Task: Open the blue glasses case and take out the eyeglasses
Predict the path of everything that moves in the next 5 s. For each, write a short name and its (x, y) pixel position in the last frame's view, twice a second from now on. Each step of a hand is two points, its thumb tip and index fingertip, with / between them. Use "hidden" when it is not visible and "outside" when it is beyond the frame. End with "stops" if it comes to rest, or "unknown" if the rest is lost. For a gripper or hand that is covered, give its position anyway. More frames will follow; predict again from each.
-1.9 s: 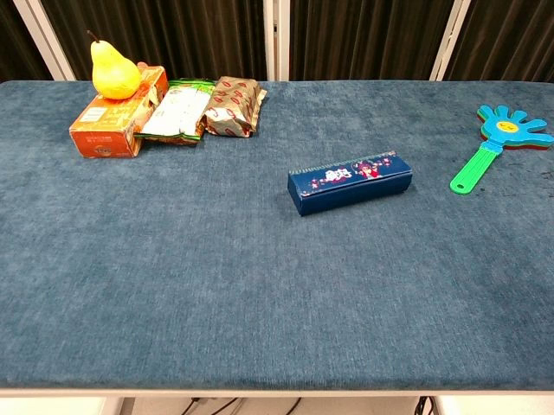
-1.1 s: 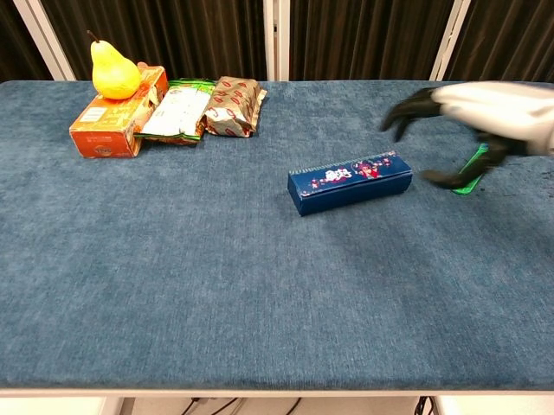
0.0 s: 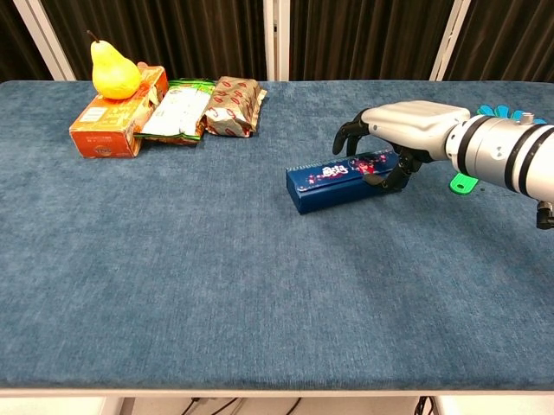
blue glasses case: (348, 181) (346, 177) (343, 172) (339, 174) (340, 176) (352, 210) (357, 236) (397, 237) (417, 246) (394, 232) (364, 215)
wire-frame eyeglasses: hidden hidden hidden hidden hidden hidden (339, 246) (367, 233) (388, 228) (366, 211) (343, 192)
five-fingered robot hand: (364, 178)/(335, 153) (356, 164)/(332, 149) (342, 138)/(322, 121) (343, 128)/(312, 87) (389, 161)/(341, 138) (376, 211)/(316, 185) (285, 221)/(223, 197) (342, 191)/(295, 170) (389, 219)/(337, 159) (362, 201)/(321, 154) (340, 184)/(311, 145)

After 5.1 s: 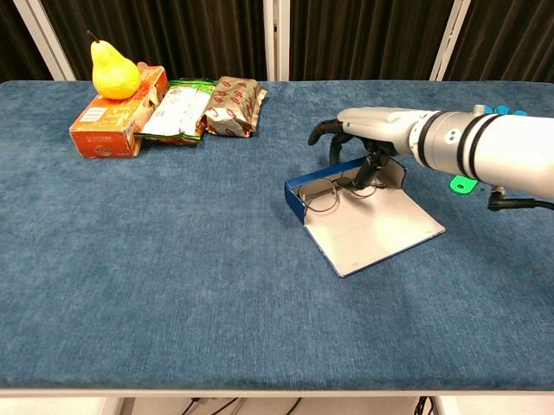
blue glasses case: (360, 213) (365, 217) (365, 216) (366, 209) (360, 179) (353, 166) (350, 166) (345, 171) stops
wire-frame eyeglasses: (340, 189) (346, 194) (347, 192) (347, 184) (343, 158) (350, 160) (370, 203) (370, 204) (370, 205) (364, 205) (323, 218)
five-fingered robot hand: (338, 182)/(310, 144) (350, 183)/(322, 158) (349, 178)/(333, 169) (348, 170)/(334, 163) (343, 141)/(329, 134) (343, 127)/(331, 118) (341, 132)/(326, 110) (345, 156)/(318, 101) (368, 204)/(355, 195) (367, 199)/(360, 199) (332, 211)/(319, 205)

